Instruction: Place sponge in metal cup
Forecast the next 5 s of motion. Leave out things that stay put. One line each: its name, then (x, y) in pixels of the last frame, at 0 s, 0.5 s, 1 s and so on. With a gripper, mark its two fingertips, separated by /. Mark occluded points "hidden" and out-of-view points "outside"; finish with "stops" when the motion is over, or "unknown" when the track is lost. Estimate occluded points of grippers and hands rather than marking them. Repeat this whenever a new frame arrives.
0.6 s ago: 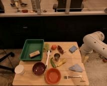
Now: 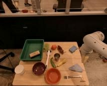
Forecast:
robot's right gripper: (83, 63)/(79, 51) (83, 63)/(79, 51) (83, 63)/(79, 51) (80, 61)/(77, 50) (78, 60)/(75, 49) (76, 60)/(73, 49) (74, 59)/(71, 49) (73, 60)/(71, 50) (74, 60)/(71, 51) (74, 61)/(70, 52) (73, 61)/(70, 52)

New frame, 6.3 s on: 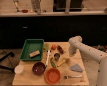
blue sponge: hidden (73, 49) (73, 49) (73, 49) (73, 49) (73, 49) (72, 49) (71, 49) (70, 50) (68, 50) (67, 51)
robot's right gripper: (71, 59)/(69, 55) (72, 56)/(67, 48) (74, 54)/(68, 47) (75, 53)/(68, 47) (75, 52)/(68, 46) (76, 53)/(69, 47) (74, 52)/(70, 48) (72, 50)/(72, 50) (72, 50)/(72, 49) (72, 49)/(71, 49) (70, 49)/(70, 49)

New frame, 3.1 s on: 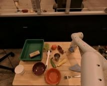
blue sponge: (72, 49) (71, 50) (70, 50) (68, 51) (67, 51) (65, 52) (64, 52) (62, 53) (61, 53) (59, 54) (58, 54)
robot's right gripper: (74, 52)/(70, 48) (72, 50)/(71, 50) (72, 50)/(71, 49) (72, 49)/(71, 49) (70, 49)/(70, 49) (68, 49)/(67, 49) (66, 50)/(65, 50) (64, 52)/(63, 51) (61, 53)/(60, 52) (60, 53)/(59, 53) (59, 54)/(58, 53)

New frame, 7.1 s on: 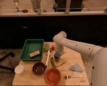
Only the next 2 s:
blue sponge: (58, 55) (57, 55) (57, 56) (57, 56) (58, 57)
robot's right gripper: (59, 55)/(57, 54) (57, 55)/(57, 54) (56, 55)/(56, 55) (57, 56)/(57, 56) (58, 56)/(57, 56)

